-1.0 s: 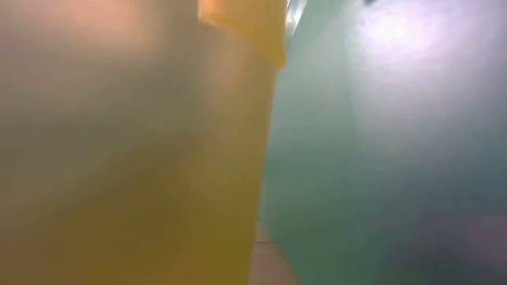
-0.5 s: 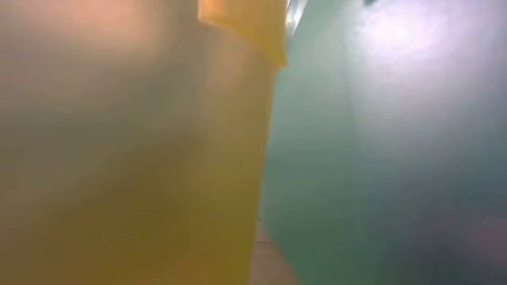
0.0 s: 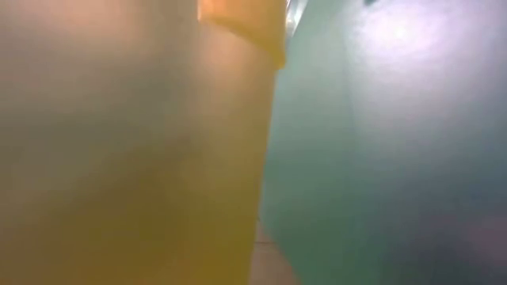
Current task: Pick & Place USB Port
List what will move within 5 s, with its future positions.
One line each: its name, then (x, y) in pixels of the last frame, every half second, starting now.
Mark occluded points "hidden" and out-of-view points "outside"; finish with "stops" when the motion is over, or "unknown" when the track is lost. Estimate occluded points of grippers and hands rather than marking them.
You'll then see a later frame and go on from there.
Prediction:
yellow translucent plastic container: (133, 139) (133, 139) (133, 139) (141, 138) (146, 138) (149, 138) stops

